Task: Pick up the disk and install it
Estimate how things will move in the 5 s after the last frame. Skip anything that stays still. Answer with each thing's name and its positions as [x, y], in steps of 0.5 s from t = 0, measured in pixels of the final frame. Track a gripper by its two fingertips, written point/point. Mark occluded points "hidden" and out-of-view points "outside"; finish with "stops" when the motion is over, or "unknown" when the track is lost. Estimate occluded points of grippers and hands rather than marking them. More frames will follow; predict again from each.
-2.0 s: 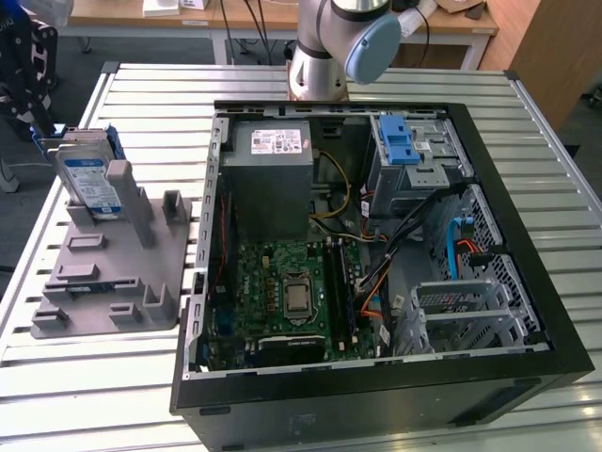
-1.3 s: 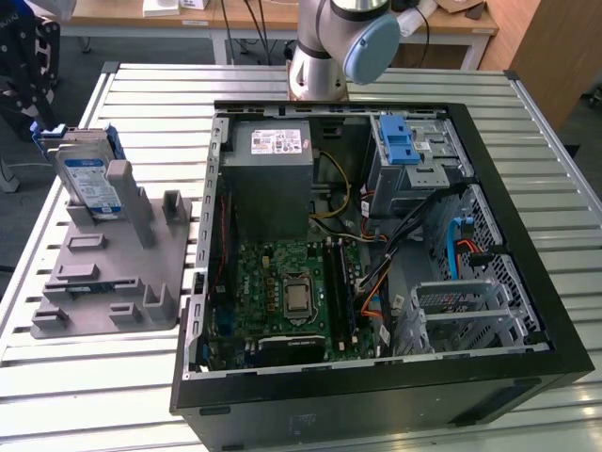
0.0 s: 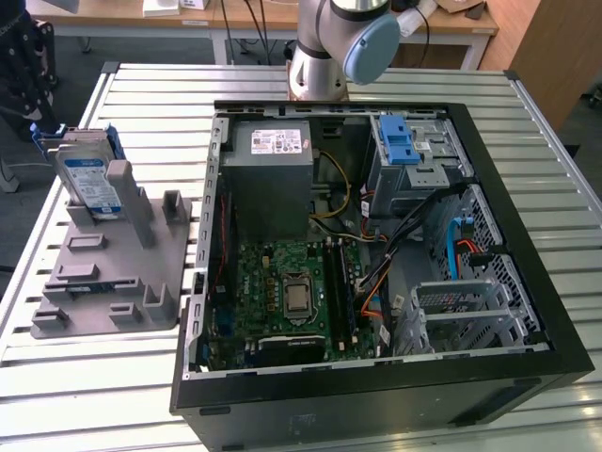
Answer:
gripper: [4, 170]/[1, 172] [4, 170]/[2, 172] [2, 167]/outside [5, 161]/outside [8, 157]/outside [8, 155]/outside [8, 158]/outside [9, 162]/outside [12, 167]/[0, 189] [16, 172]/[4, 194] [19, 176]/[8, 198]

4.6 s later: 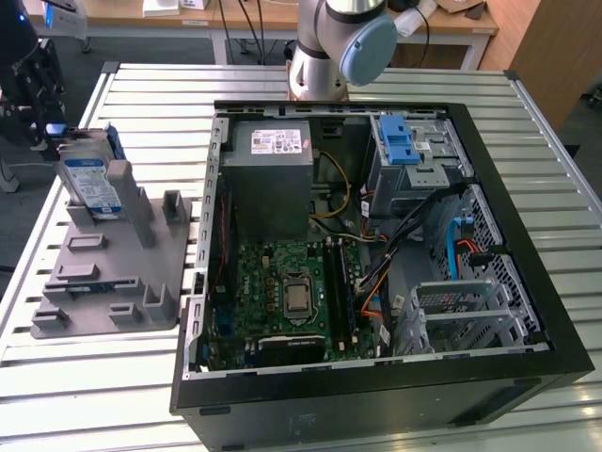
gripper: [16, 173]/[5, 195] [20, 177]/[8, 199] [22, 181]/[11, 202] stops

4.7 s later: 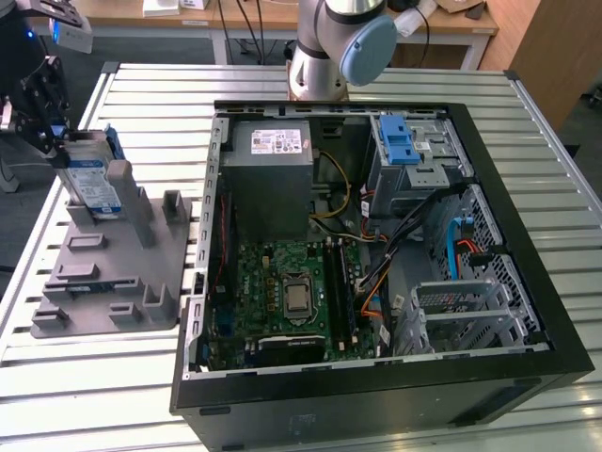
hard disk in blue caddy: [88, 176] [88, 174] [87, 171] [87, 169] [86, 167] [85, 165] [84, 164] [83, 162] stops
gripper: [21, 185]/[14, 199] [21, 185]/[14, 199] [19, 182]/[12, 196] [17, 180]/[10, 194] [17, 179]/[10, 193] [17, 179]/[9, 193] [15, 177]/[8, 191] [12, 173]/[5, 187] stops

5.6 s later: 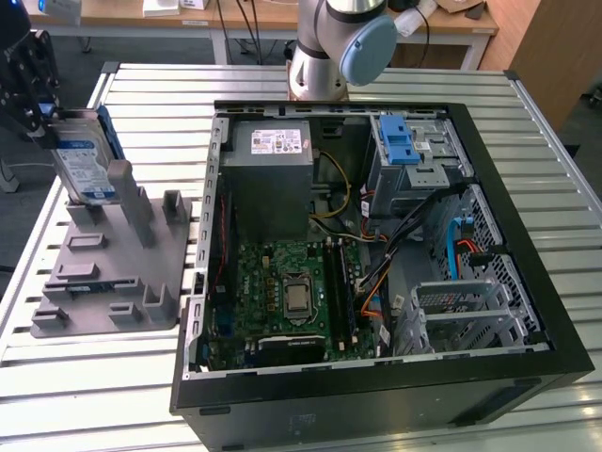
hard disk in blue caddy: [81, 158] [81, 157] [80, 155] [79, 154] [79, 153] [77, 150] [77, 149] [76, 147] [76, 146] stops
gripper: [10, 170]/[3, 184] [10, 169]/[2, 183] [9, 168]/[1, 182] [8, 167]/[0, 181] [7, 166]/outside [6, 164]/outside [4, 161]/outside [3, 160]/outside stops

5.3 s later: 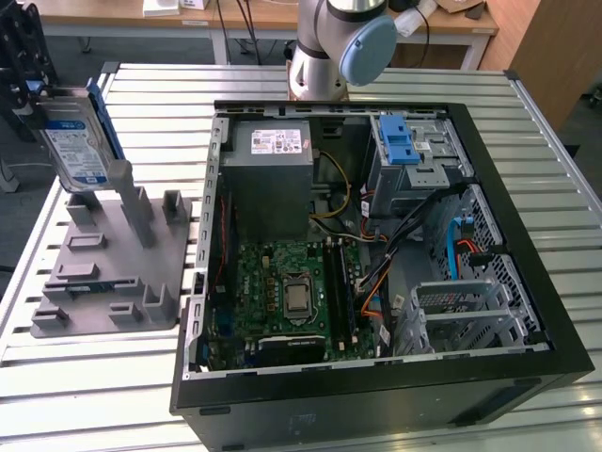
hard disk in blue caddy: [73, 140] [73, 139] [72, 138] [72, 137] [70, 134] [68, 130] [67, 126] [65, 122] [59, 109] [51, 90] [43, 71]

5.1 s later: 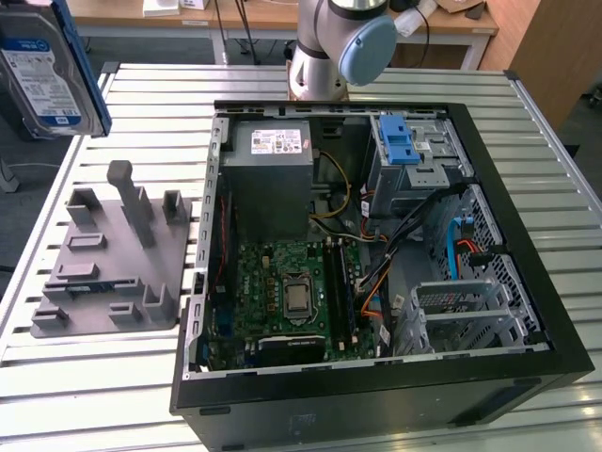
hard disk in blue caddy: [41, 67] [37, 53] [32, 39] [27, 26] [26, 24] [27, 24] [28, 24] [30, 24] [32, 24] stops

